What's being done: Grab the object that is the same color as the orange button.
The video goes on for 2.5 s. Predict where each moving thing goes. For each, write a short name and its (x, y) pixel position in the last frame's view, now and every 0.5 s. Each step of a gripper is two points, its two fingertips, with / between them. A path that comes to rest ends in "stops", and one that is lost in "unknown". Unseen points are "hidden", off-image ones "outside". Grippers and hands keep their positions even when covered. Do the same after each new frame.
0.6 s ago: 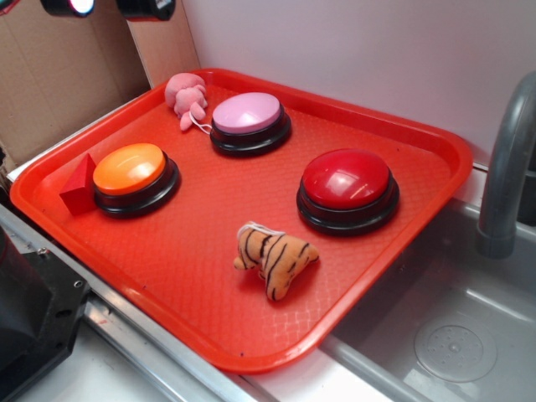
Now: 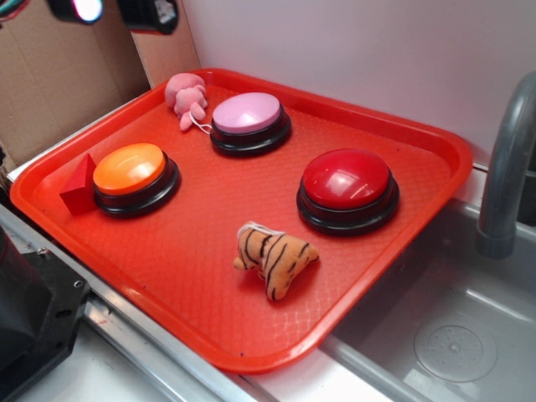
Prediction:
robot's right gripper: (101, 15)/(160, 23) (196, 49)/(231, 84) (300, 135)/(296, 196) (304, 203)/(284, 271) (301, 242)/(280, 310) (306, 254)/(289, 309)

